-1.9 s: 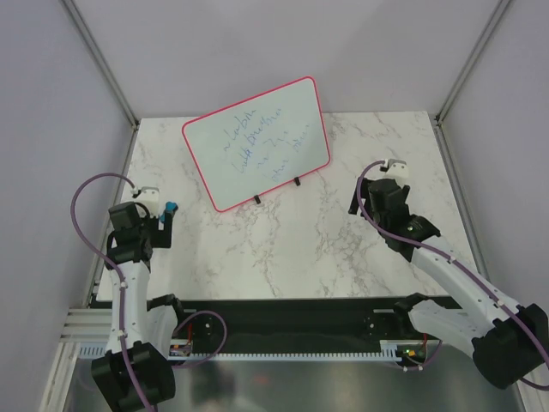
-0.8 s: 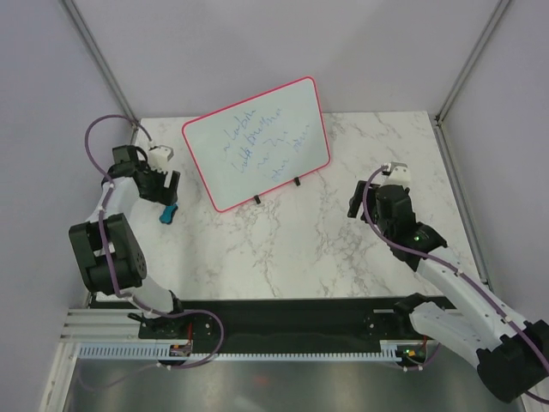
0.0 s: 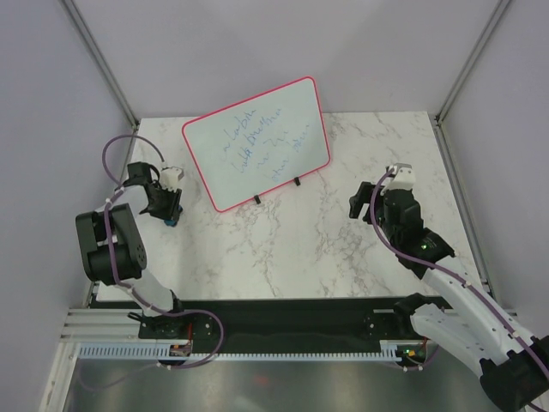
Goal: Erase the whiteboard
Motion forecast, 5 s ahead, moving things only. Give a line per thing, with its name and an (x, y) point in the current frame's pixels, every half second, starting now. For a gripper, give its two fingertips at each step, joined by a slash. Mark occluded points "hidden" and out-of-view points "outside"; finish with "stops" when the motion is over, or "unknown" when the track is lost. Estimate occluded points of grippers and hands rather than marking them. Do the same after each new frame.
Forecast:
blue eraser: (174, 215) (183, 197) hidden (232, 185) (246, 210) (255, 228) (256, 229) (256, 229) (259, 219) (273, 195) (272, 188)
robot's left gripper: (171, 215)/(178, 217) (177, 198)/(184, 202) (206, 170)/(213, 176) (227, 180)/(232, 187) (248, 209)/(249, 219) (254, 225)/(253, 235) (255, 227)/(254, 237) (254, 225)/(254, 235) (238, 204)/(243, 236) (248, 177)/(254, 199) (254, 172)/(258, 189)
robot's right gripper: (351, 199)/(378, 201) (327, 184)/(346, 182) (297, 190)/(308, 187) (282, 187)/(298, 175) (279, 213)/(284, 185) (271, 243)/(269, 210) (261, 237)/(261, 208) (260, 231)/(260, 224) (266, 218)/(266, 218) (284, 197)/(284, 197) (283, 193)/(283, 193)

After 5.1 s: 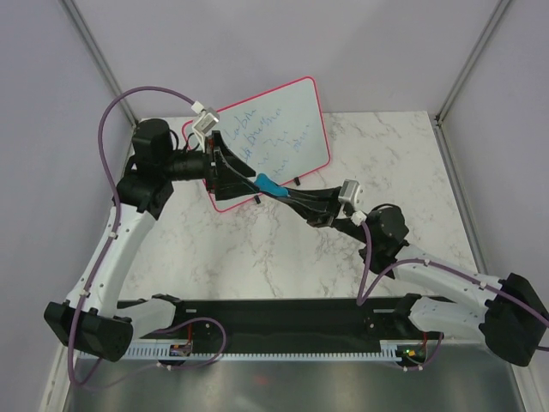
blue eraser: (272, 186) (268, 185) (267, 181) (256, 179) (255, 183) (263, 177) (279, 167) (302, 156) (298, 154) (287, 130) (265, 116)
robot's left gripper: (256, 173)/(259, 187) (258, 179)/(261, 189) (258, 181)/(258, 181) (247, 178)/(247, 178) (248, 182)/(248, 182) (247, 184)/(247, 184) (239, 176)/(255, 199) (244, 196)/(246, 220) (201, 158)/(221, 174) (180, 147)/(198, 152) (195, 148)/(200, 151)
robot's right gripper: (280, 192)/(280, 192) (277, 191)/(277, 191) (268, 193)/(276, 178) (269, 205)/(292, 178) (251, 191)/(266, 172) (249, 188)/(255, 180) (279, 172)/(285, 166) (306, 160)/(313, 156) (298, 159)/(305, 155) (285, 133)/(293, 130) (262, 117)/(269, 113)

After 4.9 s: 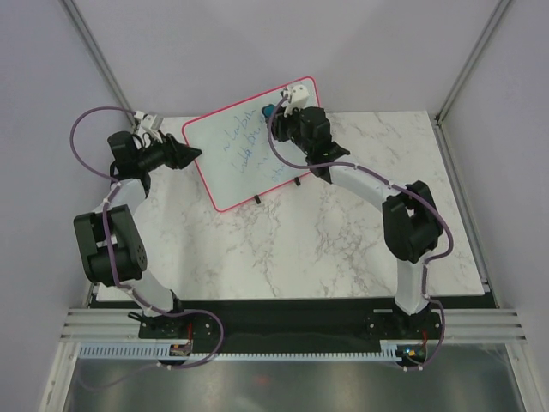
blue eraser: (271, 116) (242, 118) (239, 127) (233, 133) (252, 110) (252, 121) (228, 158) (273, 127) (280, 105) (280, 105) (289, 104)
robot's left gripper: (193, 147)/(201, 150) (200, 150)/(202, 151) (200, 151)/(202, 151) stops
robot's right gripper: (267, 120)/(274, 117) (243, 116)/(250, 112) (228, 151)/(234, 145) (249, 124)/(256, 120) (250, 114)/(257, 110) (254, 122)/(261, 119) (226, 168)/(232, 162) (270, 131)/(277, 127) (281, 114)/(289, 111) (277, 111)/(285, 108) (284, 112)/(291, 110)

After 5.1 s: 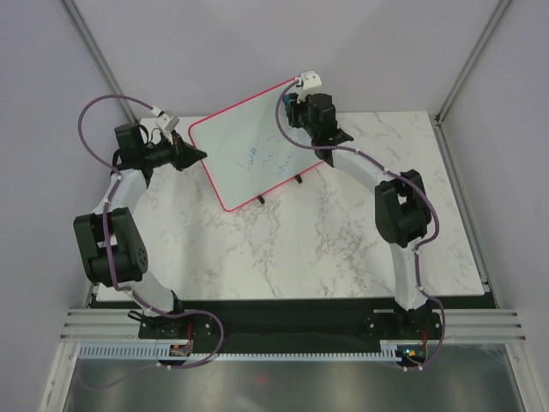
blue eraser: (290, 104) (263, 118) (252, 166) (287, 133) (260, 148) (273, 147) (257, 164) (282, 144) (259, 150) (243, 153) (263, 160)
robot's right gripper: (289, 107)/(296, 105) (261, 123)/(268, 120) (253, 169)/(259, 164) (286, 136)/(293, 133) (250, 154)/(256, 149) (286, 138)/(292, 135) (243, 176)/(249, 172) (285, 147)/(291, 145) (242, 168)/(248, 165) (245, 152)/(252, 150) (264, 159)/(271, 158)

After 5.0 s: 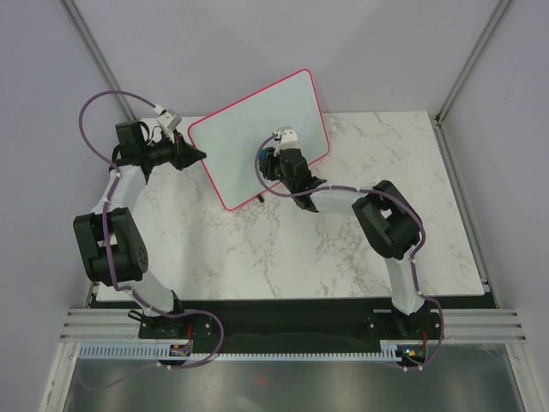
blue eraser: (264, 161) (258, 180) (277, 177) (266, 169) (283, 176) (276, 166) (282, 162) (280, 165) (280, 178) (283, 181) (285, 182)
robot's right gripper: (261, 162)/(268, 161) (256, 182)/(262, 180) (285, 176)/(291, 176) (263, 170)/(269, 169) (280, 176)/(286, 177) (274, 167)/(280, 167) (279, 161)/(285, 162) (278, 165)/(284, 166) (277, 178)/(284, 179) (280, 182)/(286, 183) (284, 183)/(290, 185)

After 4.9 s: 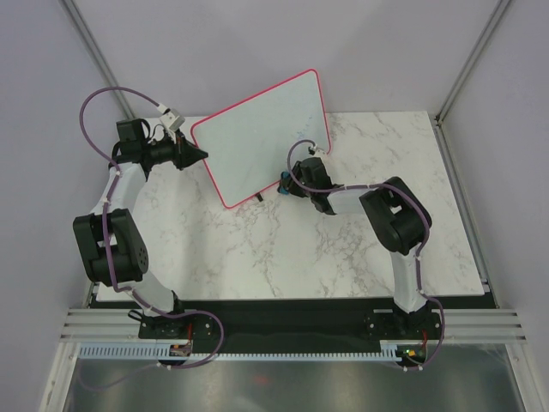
blue eraser: (285, 183) (287, 180) (301, 134) (293, 142) (301, 166) (299, 147) (283, 177) (300, 149) (287, 158) (309, 141) (288, 150)
robot's right gripper: (283, 183)/(289, 185) (286, 179)/(292, 181) (298, 133)/(304, 135) (290, 143)/(296, 143) (299, 165)/(305, 167) (300, 138)/(306, 140) (281, 178)/(286, 179) (298, 148)/(304, 150) (284, 159)/(289, 161) (305, 143)/(310, 146) (284, 150)/(290, 151)

